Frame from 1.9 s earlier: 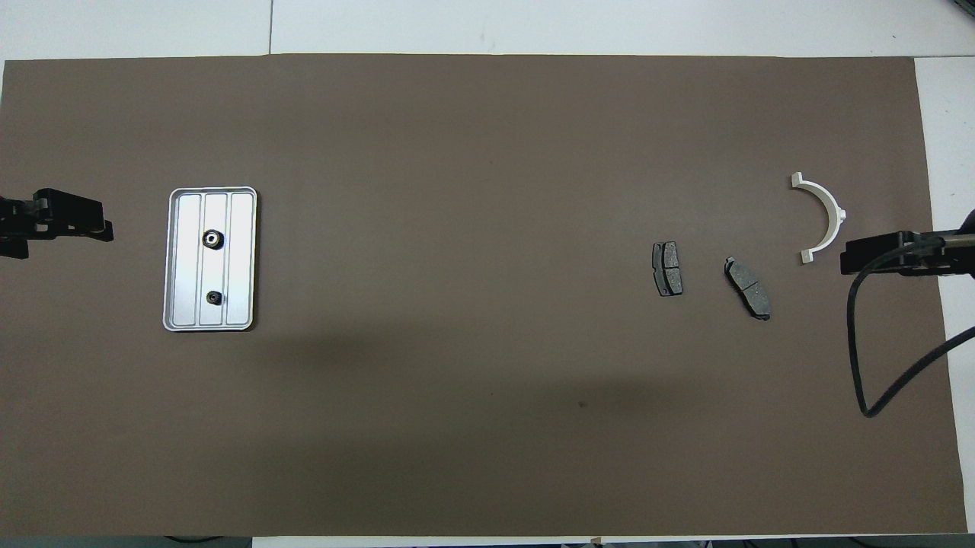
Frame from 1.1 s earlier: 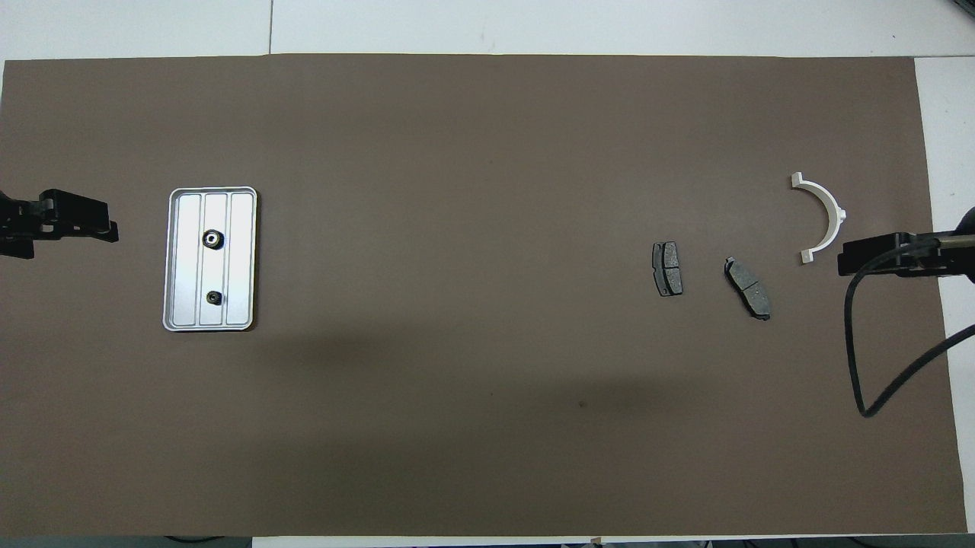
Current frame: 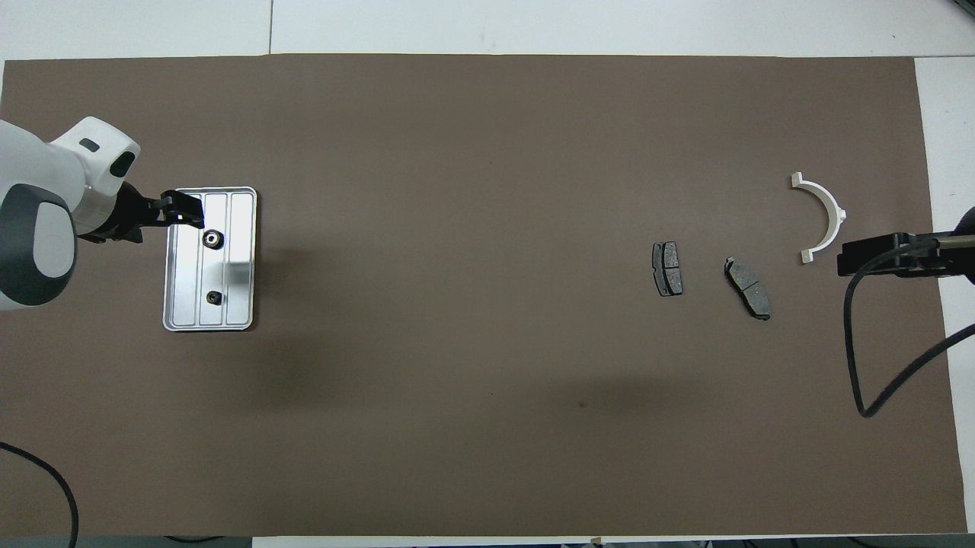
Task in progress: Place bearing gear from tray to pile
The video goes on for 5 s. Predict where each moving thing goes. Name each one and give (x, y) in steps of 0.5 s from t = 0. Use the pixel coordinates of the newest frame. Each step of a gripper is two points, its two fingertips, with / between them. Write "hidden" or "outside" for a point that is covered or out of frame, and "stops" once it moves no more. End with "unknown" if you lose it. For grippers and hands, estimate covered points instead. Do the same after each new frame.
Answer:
larger black bearing gear: (213, 239) (213, 239) (213, 239) (213, 239) (213, 239) (263, 225) (392, 222) hidden hidden (431, 263) (431, 263)
robot's left gripper: (196, 220)/(138, 234) (223, 224)/(171, 236) (222, 230)/(185, 239) (225, 233)/(192, 240) (221, 233)/(200, 238) (269, 204)/(250, 211) (413, 216)/(396, 226) (440, 250)/(423, 260) (439, 253)/(422, 263) (411, 236)/(371, 258) (259, 243)/(207, 256)
robot's right gripper: (936, 265)/(845, 264) (936, 265)/(845, 264) (936, 266)/(845, 265) (936, 264)/(845, 266) (938, 262)/(848, 269) (936, 262)/(846, 269) (917, 265)/(829, 274) (909, 274)/(821, 275) (903, 278)/(815, 275) (898, 283)/(811, 279) (833, 298)/(747, 283)

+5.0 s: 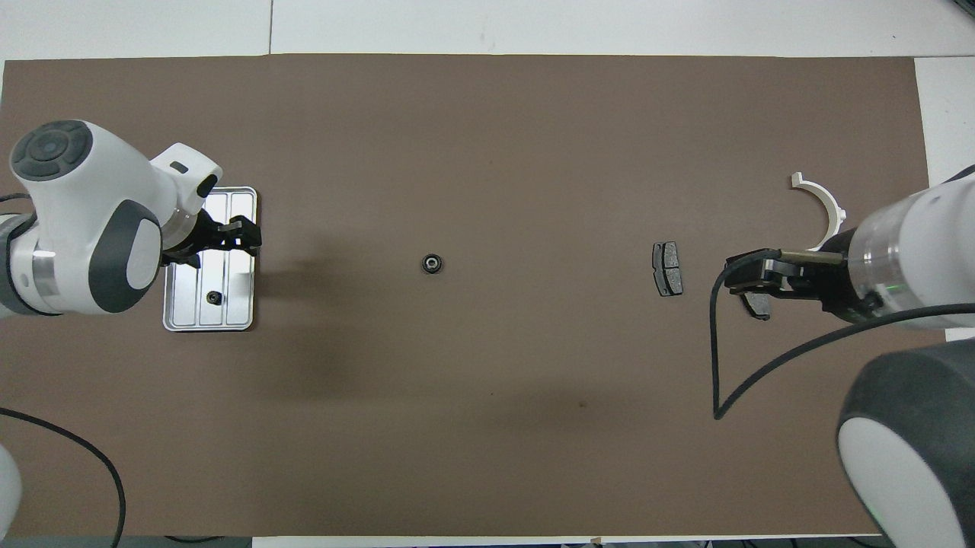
smaller black bearing gear: (213, 297) (213, 297) (213, 297) (213, 297) (213, 297) (213, 297) (210, 288) (216, 274) (230, 265) (288, 248) hidden
robot's left gripper: (249, 248)/(197, 260) (232, 285)/(196, 291) (210, 293)/(181, 298) (222, 287)/(193, 293) (223, 295)/(199, 300) (225, 296)/(202, 300) (220, 294)/(206, 296) (221, 266)/(207, 270) (225, 266)/(211, 270) (273, 244)/(259, 250) (424, 237)/(413, 244)
robot's right gripper: (821, 300)/(736, 284) (671, 304)/(599, 275) (527, 302)/(470, 272) (478, 277)/(430, 250) (463, 270)/(418, 246) (452, 282)/(411, 261) (448, 282)/(410, 263) (439, 272)/(414, 259) (438, 264)/(421, 255) (527, 215)/(507, 209) (702, 150)/(677, 152)

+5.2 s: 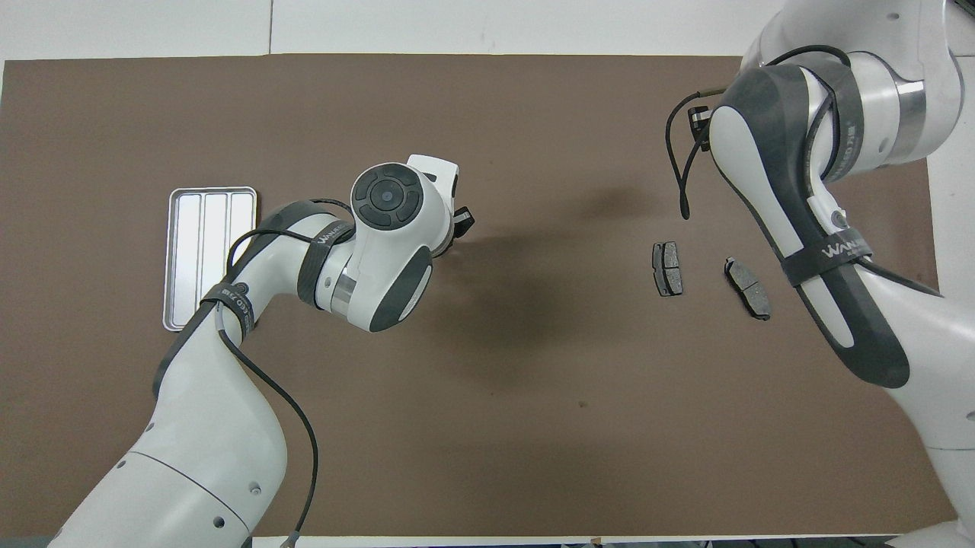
robot's left gripper: (445, 239)/(433, 246) (441, 247)/(430, 253) (312, 197)/(258, 228) (172, 229)/(103, 260) (166, 233)/(96, 262) (165, 253)/(92, 279) (162, 252)/(90, 278) stops
robot's right gripper: (729, 140)/(706, 143) (712, 164)/(692, 166) (724, 160)/(705, 164) (732, 159)/(693, 166) (690, 179)/(630, 179) (547, 247)/(489, 227) (485, 282)/(434, 261) (469, 265)/(420, 246) (462, 262)/(415, 244) (455, 253)/(425, 241) (445, 248)/(433, 243)

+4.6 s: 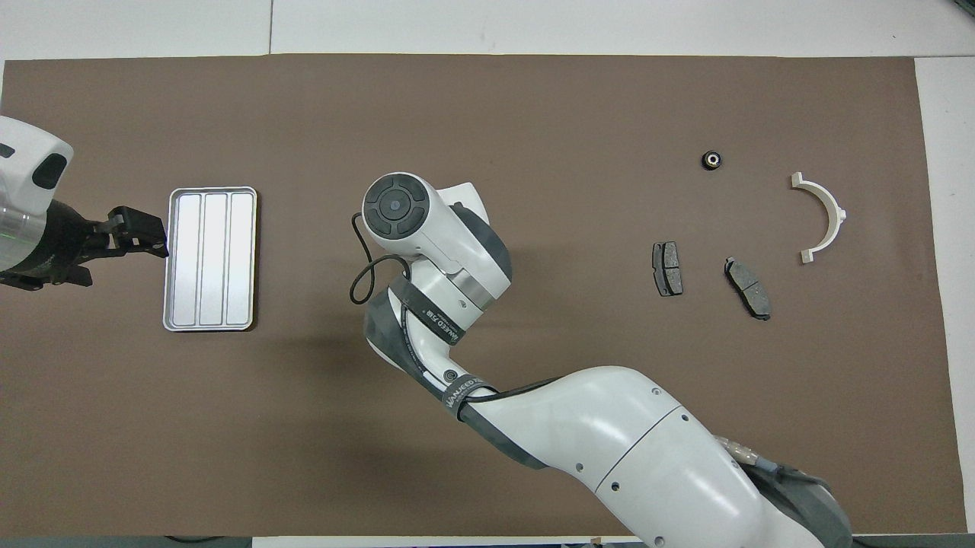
robot's right gripper: (450, 250)/(429, 242) (447, 248)/(435, 243) (555, 184)/(541, 182) (648, 151)/(634, 152) (665, 162)/(652, 163) (670, 164)/(644, 166) (689, 152)/(636, 157) (726, 147)/(668, 157) (804, 148)/(736, 157) (878, 180)/(799, 190) (945, 234)/(854, 245)

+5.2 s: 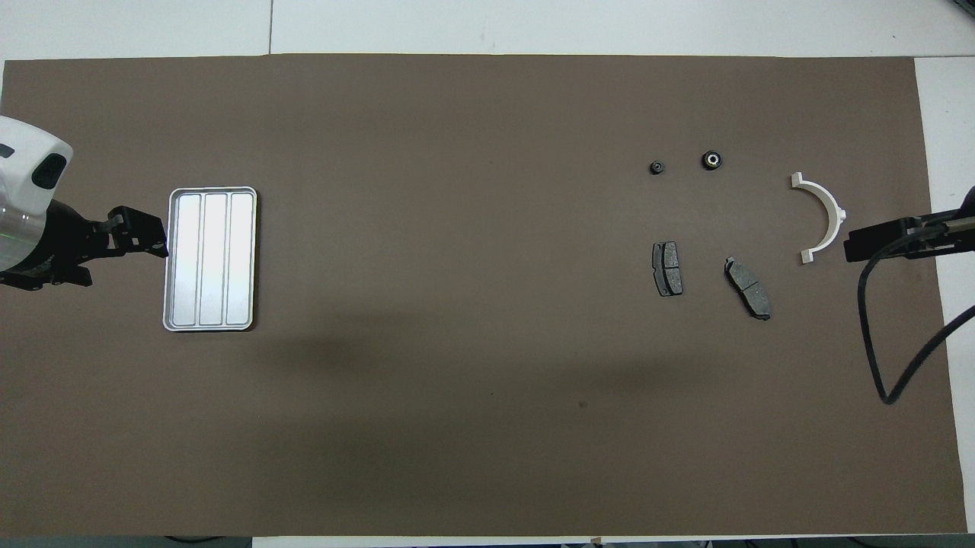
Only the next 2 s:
robot's right gripper: (943, 240)/(853, 250) (923, 248)/(838, 252) (931, 251)/(844, 255) stops

